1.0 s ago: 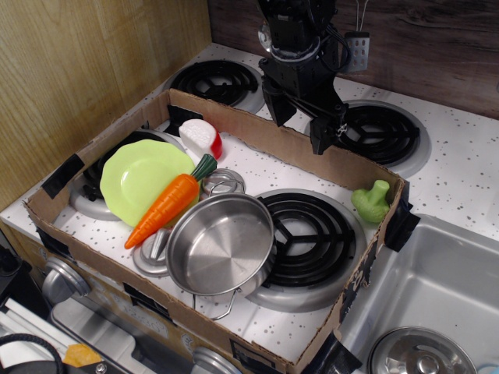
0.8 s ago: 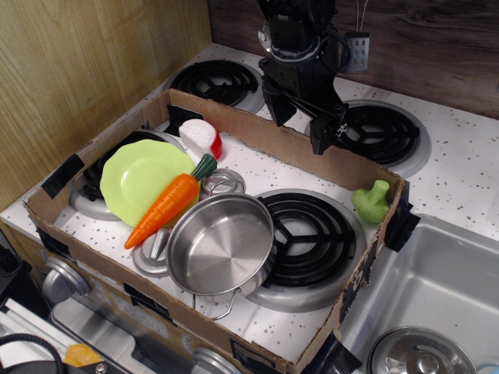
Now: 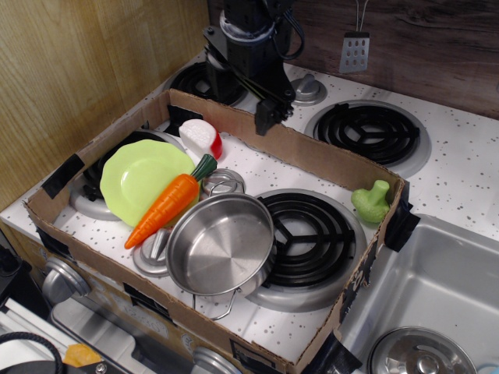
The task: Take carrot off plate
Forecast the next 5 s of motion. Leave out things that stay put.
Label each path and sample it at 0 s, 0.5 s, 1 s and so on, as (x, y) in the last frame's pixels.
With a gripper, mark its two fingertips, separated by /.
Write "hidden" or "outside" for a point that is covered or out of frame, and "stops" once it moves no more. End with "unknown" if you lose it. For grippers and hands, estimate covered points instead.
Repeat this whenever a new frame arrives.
orange toy carrot: (170, 202) (170, 202) (170, 202) (170, 202) (170, 202) (164, 191) (157, 178) (133, 168) (109, 183) (100, 195) (108, 217)
black robot gripper: (221, 102)/(261, 134) (173, 109)/(211, 151) (144, 134)/(183, 176) (142, 160)/(181, 198) (142, 181)/(179, 217) (147, 179)/(176, 209) (148, 171)/(172, 196) (129, 166)/(139, 192) (101, 187)/(87, 209) (113, 185)/(102, 221) (125, 199)/(111, 242)

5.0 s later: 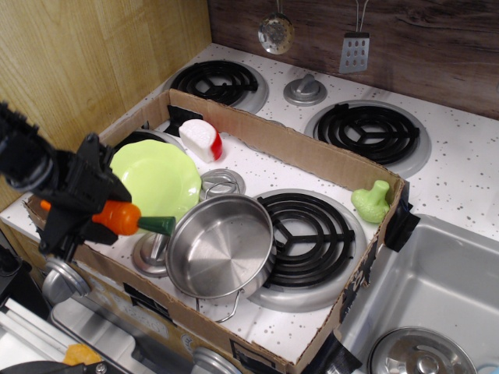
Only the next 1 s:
orange toy carrot: (108, 217) (108, 245) (104, 247)
black robot gripper: (125, 199)/(111, 242) (126, 189)/(112, 247) (122, 168)/(104, 233)

